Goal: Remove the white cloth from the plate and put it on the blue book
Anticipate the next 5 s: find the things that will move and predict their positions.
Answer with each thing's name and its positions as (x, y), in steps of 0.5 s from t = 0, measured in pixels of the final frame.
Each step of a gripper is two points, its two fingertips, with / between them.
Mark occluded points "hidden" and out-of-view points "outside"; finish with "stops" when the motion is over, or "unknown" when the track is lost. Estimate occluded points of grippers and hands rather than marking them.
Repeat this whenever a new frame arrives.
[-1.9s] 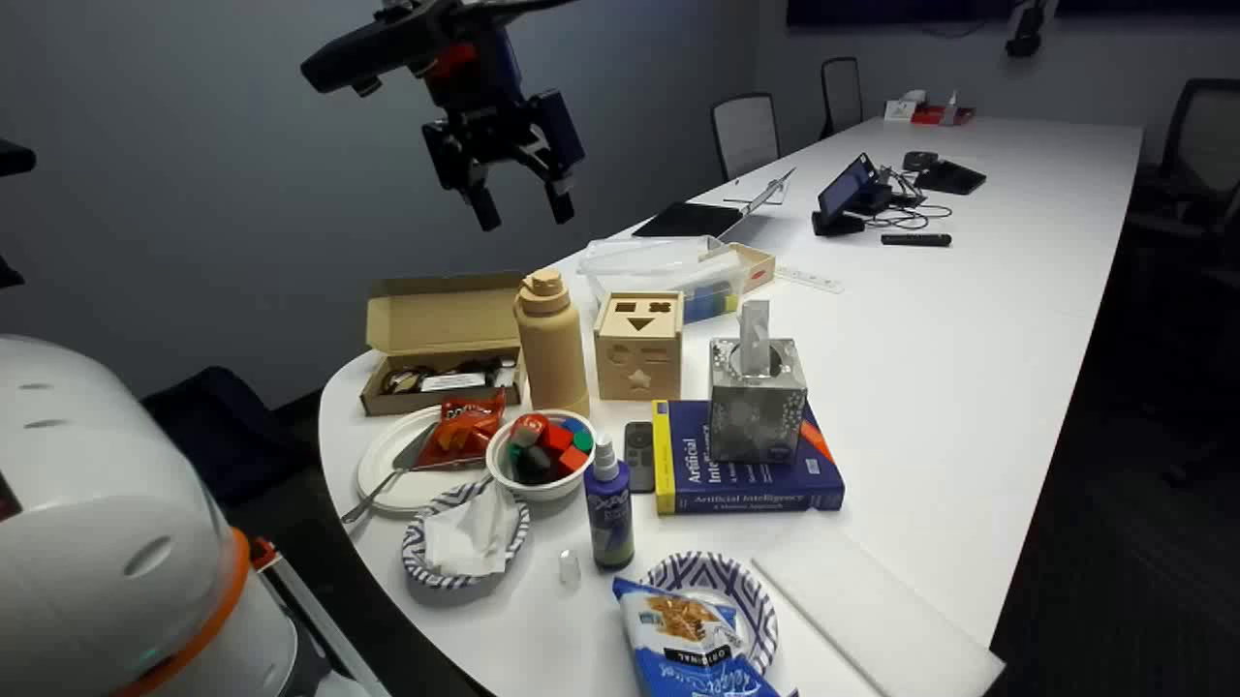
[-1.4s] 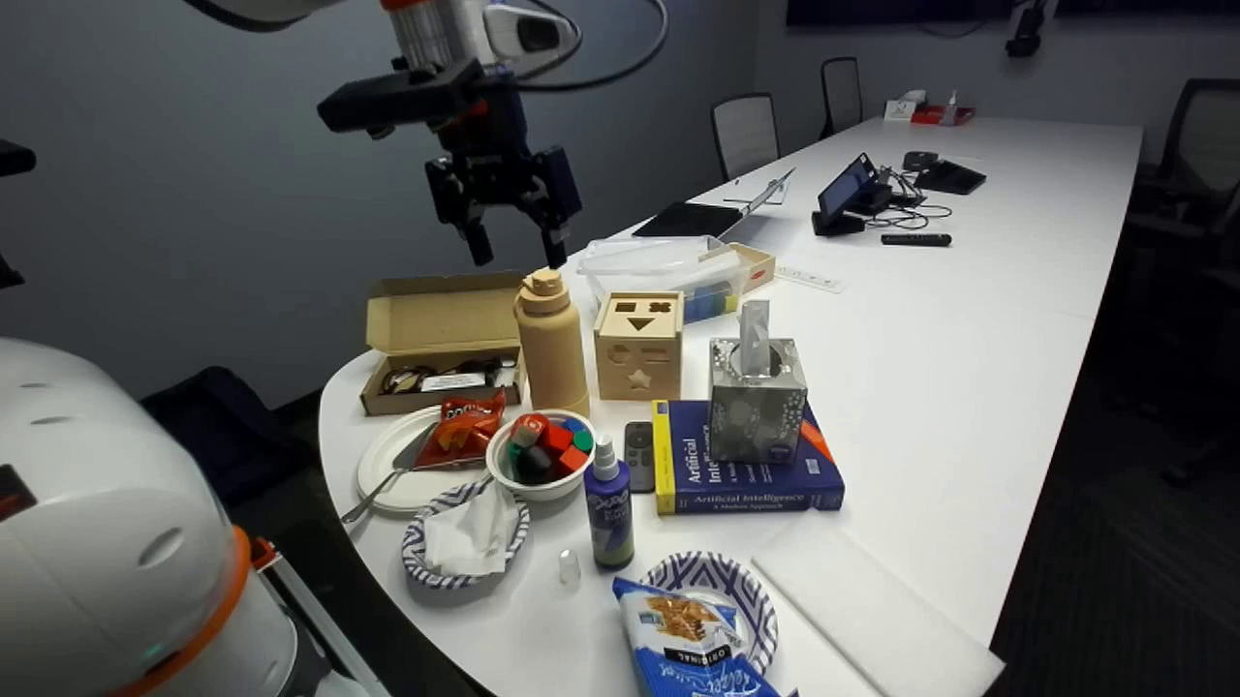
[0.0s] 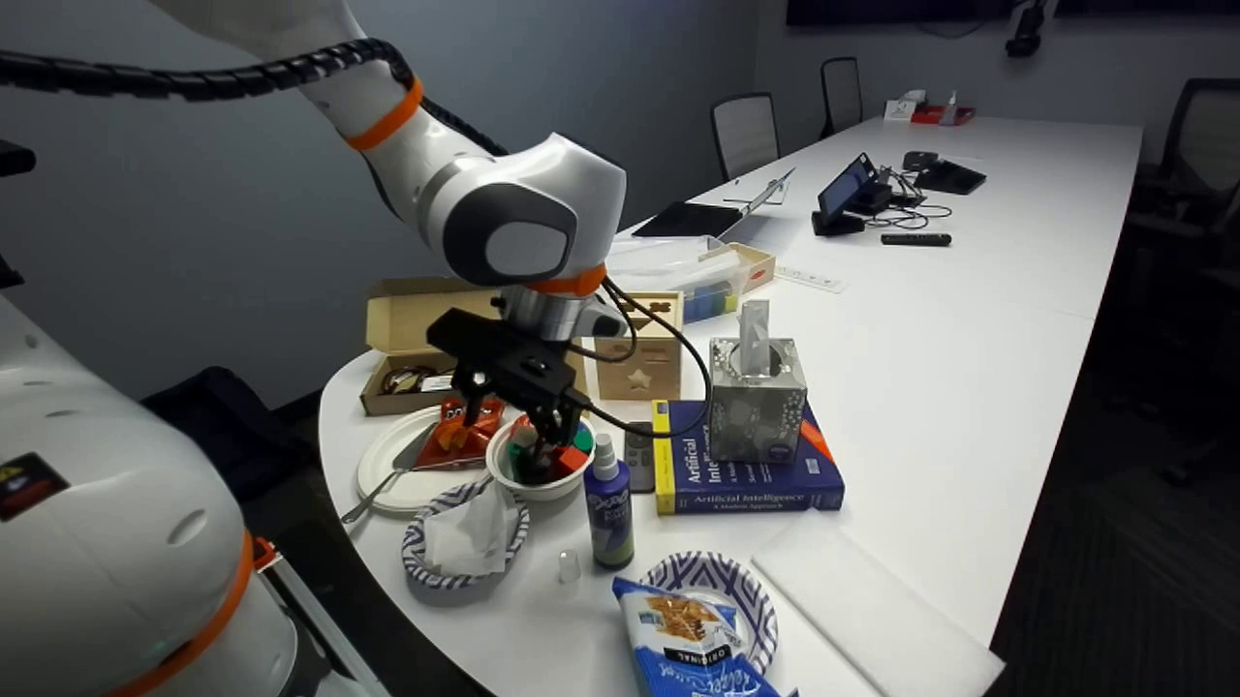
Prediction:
white cloth: (471, 532) (471, 532) (471, 532) (458, 531) (448, 536) (460, 538) (475, 528) (492, 506) (517, 405) (549, 311) (679, 333)
blue patterned paper bowl: (465, 536) (465, 536) (465, 536) (449, 529) (440, 544) (452, 549) (463, 545) stops
gripper: (534, 459)/(472, 426) (523, 494)/(463, 457) (518, 523)/(461, 484) (507, 536)/(473, 513) (501, 521)/(500, 520) (510, 506)/(510, 505) (521, 471)/(521, 470) (520, 411)/(519, 410) (515, 297)/(514, 297) (566, 184)/(566, 184) (732, 211)/(731, 211)

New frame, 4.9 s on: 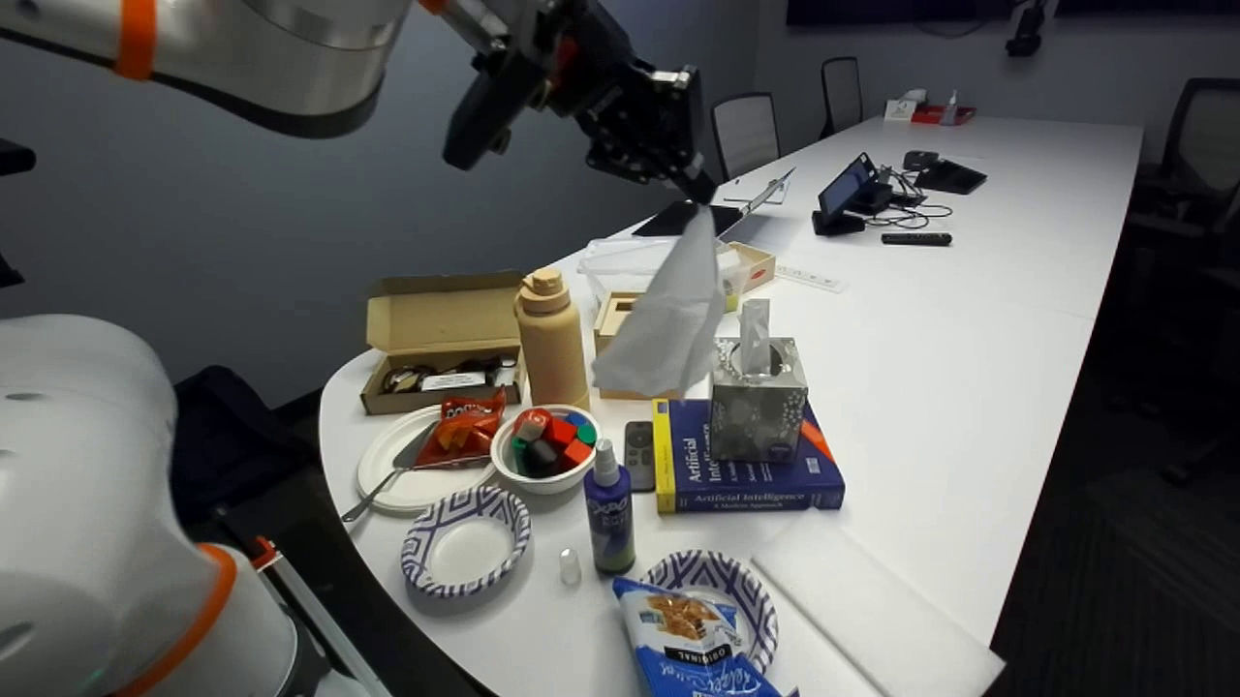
white cloth: (665, 321) (774, 409) (801, 479) (822, 525) (835, 527) (824, 531) (821, 540) (820, 547) (806, 540) stops
gripper: (708, 197)/(708, 197) (832, 308)/(831, 308) (833, 377)/(833, 378) (867, 400)/(867, 400) (892, 413)/(891, 413) (886, 465)/(886, 465) (911, 489)/(910, 489) (945, 525)/(944, 525) (883, 507)/(883, 507) (813, 452)/(812, 452) (846, 474)/(845, 473)

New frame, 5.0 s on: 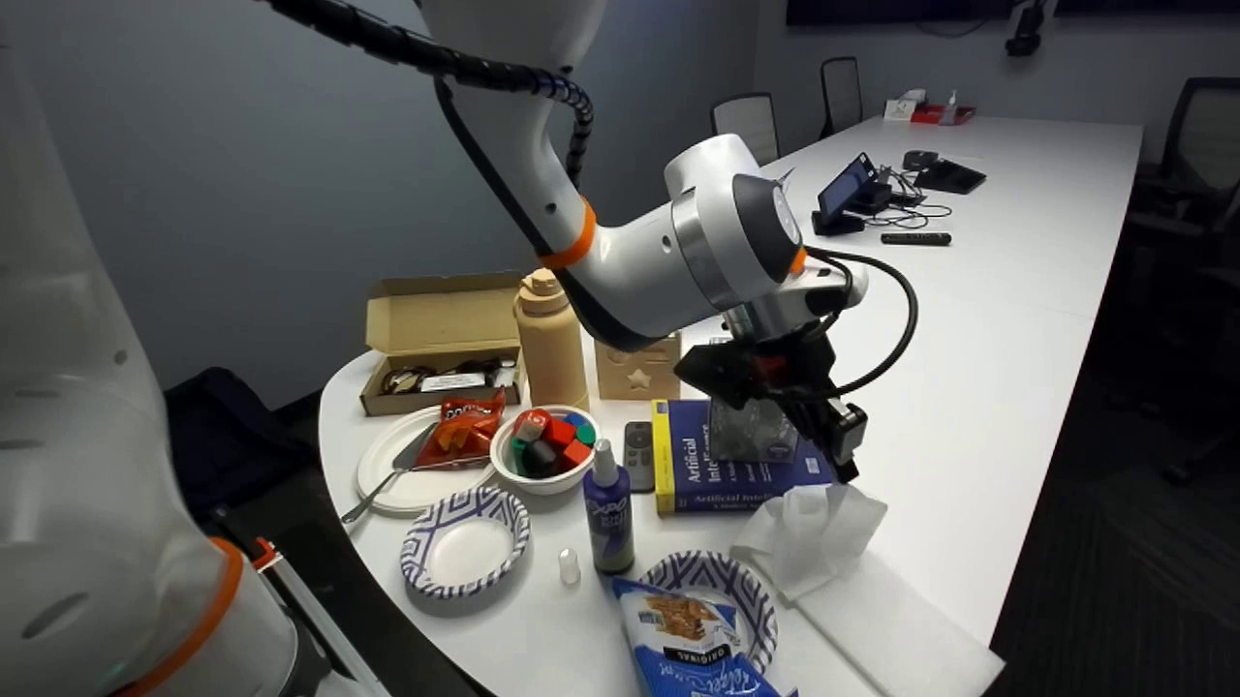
white cloth: (810, 534) (825, 569) (841, 604) (860, 556) (878, 508) (932, 424) (886, 482) (841, 522) (827, 525) (824, 519) (789, 513)
gripper: (846, 474)/(845, 473) (920, 560)/(919, 560) (951, 624)/(950, 623) (925, 564)/(925, 564) (917, 402)/(917, 402) (985, 269)/(984, 269) (903, 340)/(902, 341) (866, 420)/(865, 421) (845, 427)/(845, 427) (792, 442)/(792, 442) (736, 437)/(736, 437)

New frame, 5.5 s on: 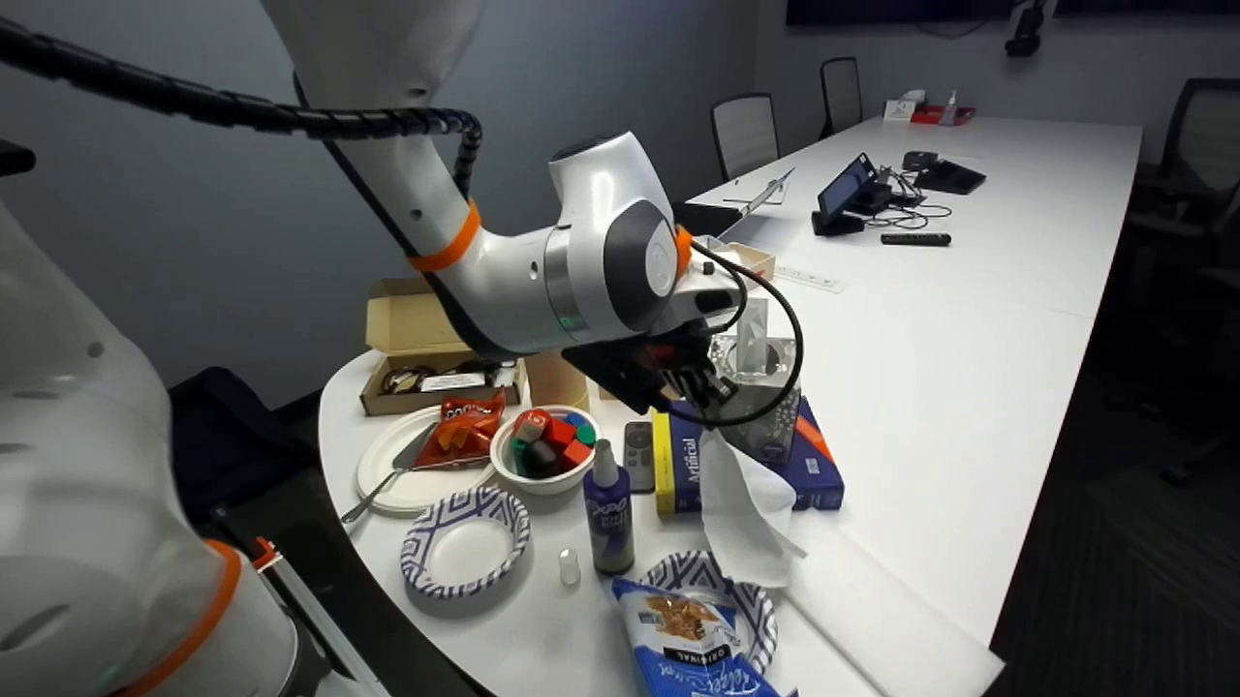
gripper: (712, 423)/(712, 422) (716, 421)/(703, 413) (730, 393)/(688, 367) (760, 451)/(714, 406) (731, 511)/(700, 450) (740, 526)/(711, 462) (758, 532)/(731, 474) (759, 528)/(748, 506) (763, 510)/(763, 509) (737, 468)/(737, 468) (739, 434)/(739, 433)

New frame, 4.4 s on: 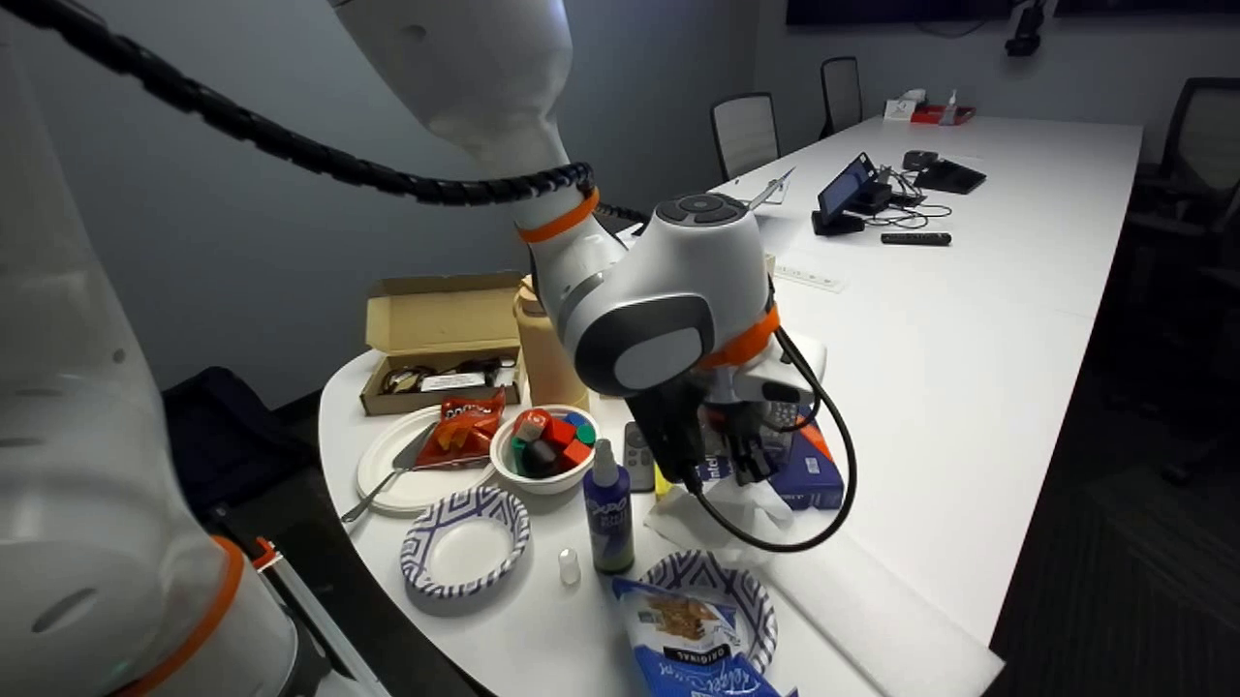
white cloth: (719, 517) (724, 506) (729, 496) stops
gripper: (743, 478)/(743, 478) (738, 438)/(738, 437) (731, 421)/(731, 421) (729, 429)/(710, 406) (775, 450)/(739, 402) (776, 483)/(742, 431) (733, 481)/(706, 430) (722, 487)/(701, 433) (728, 488)/(708, 434) (732, 471)/(710, 419) (732, 469)/(708, 419)

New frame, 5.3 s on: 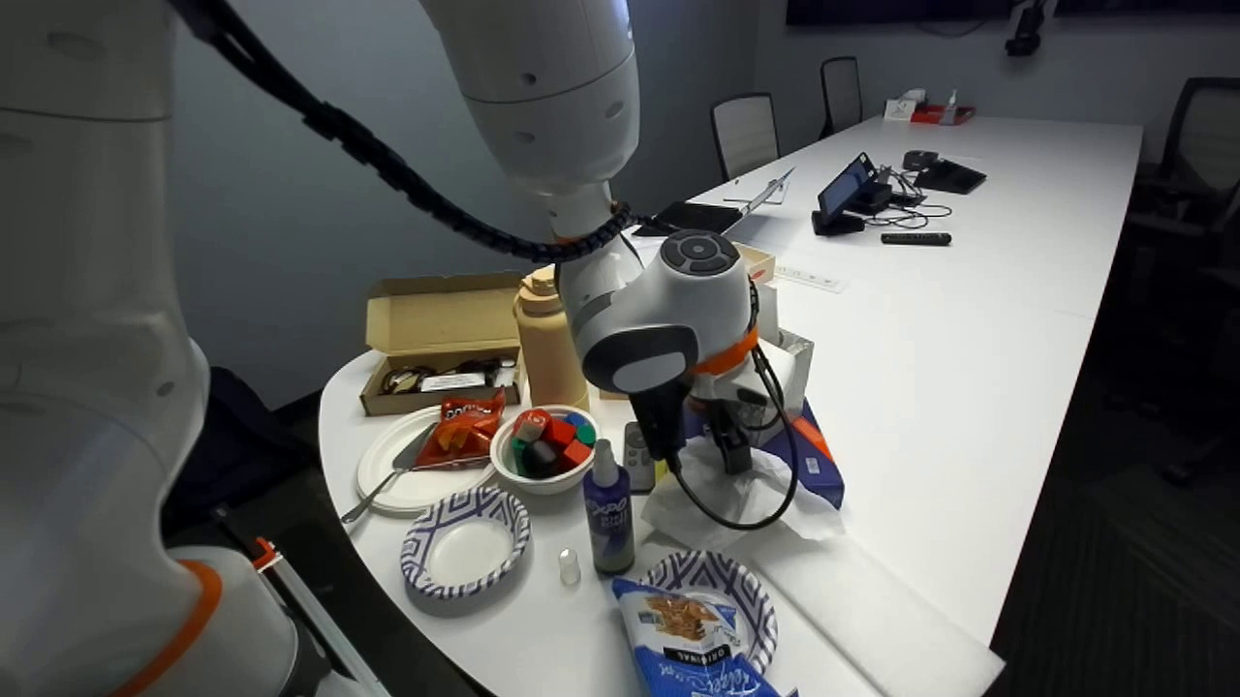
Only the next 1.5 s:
gripper: (731, 466)/(706, 417) (736, 459)/(708, 409) (717, 450)/(681, 403) (715, 420)/(669, 386)

